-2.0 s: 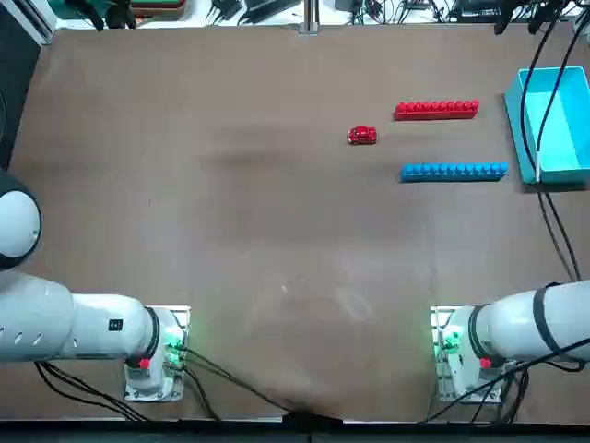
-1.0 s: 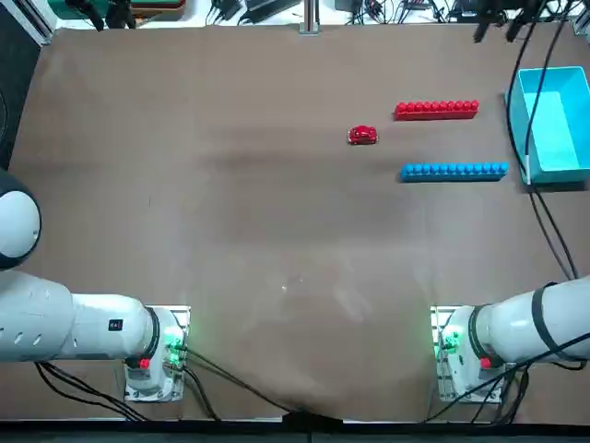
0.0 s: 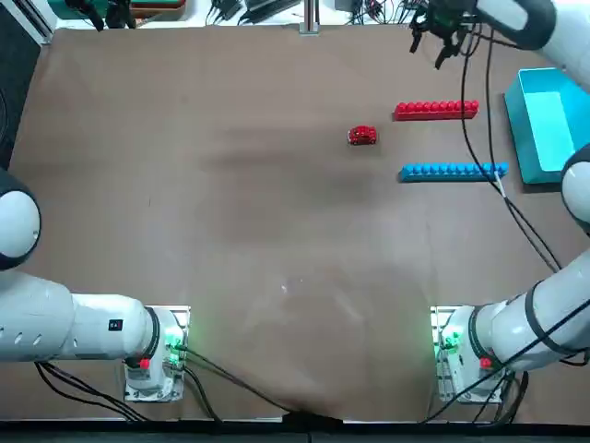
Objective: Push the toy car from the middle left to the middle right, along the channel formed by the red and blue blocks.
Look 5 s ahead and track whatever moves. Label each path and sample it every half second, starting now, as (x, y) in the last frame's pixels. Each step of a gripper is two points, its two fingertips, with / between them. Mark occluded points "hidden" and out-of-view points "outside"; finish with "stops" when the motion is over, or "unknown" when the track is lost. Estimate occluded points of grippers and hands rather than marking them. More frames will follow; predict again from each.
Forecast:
right gripper: (412, 53)/(437, 68) (394, 66)/(414, 86) (385, 78)/(401, 101) (381, 85)/(393, 110) (380, 91)/(387, 117) (374, 103)/(377, 128) (371, 110)/(372, 135) (369, 117)/(371, 140) (368, 123)/(370, 142) (366, 126)/(368, 142) (364, 126)/(365, 143)

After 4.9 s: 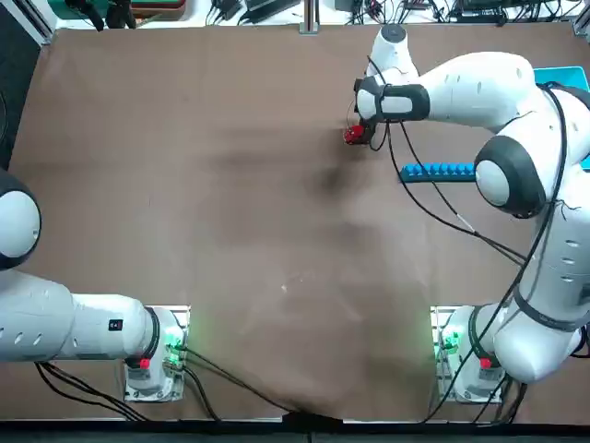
red toy car: (358, 135) (354, 135) (350, 135) (346, 135) (342, 135) (338, 135) (335, 136) (332, 138) (339, 138) (387, 135) (444, 133)
right gripper: (364, 126)/(366, 143) (360, 126)/(362, 143) (357, 126)/(359, 143) (352, 126)/(354, 143) (348, 126)/(349, 144) (343, 127)/(345, 144) (339, 129)/(340, 147) (335, 130)/(335, 150) (331, 125)/(330, 150) (331, 112)/(329, 137) (334, 98)/(334, 123)

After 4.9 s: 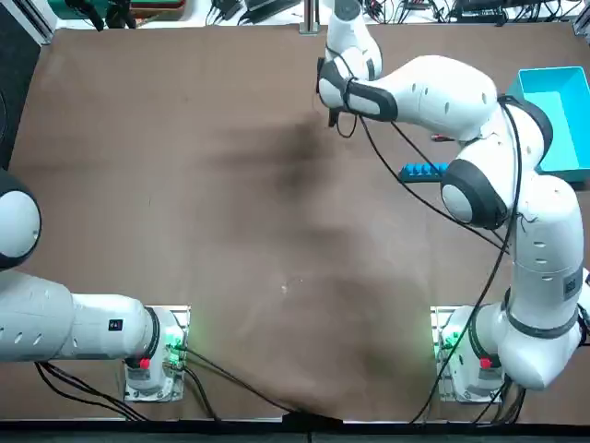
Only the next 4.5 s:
red toy car: (444, 133) hidden (494, 127) stops
right gripper: (333, 102)/(331, 127) (342, 78)/(348, 102) (374, 59)/(389, 81) (400, 53)/(420, 71) (424, 50)/(450, 62) (442, 47)/(472, 54) (460, 42)/(492, 43) (475, 36)/(508, 36) (482, 37)/(516, 36) (489, 43)/(524, 40)

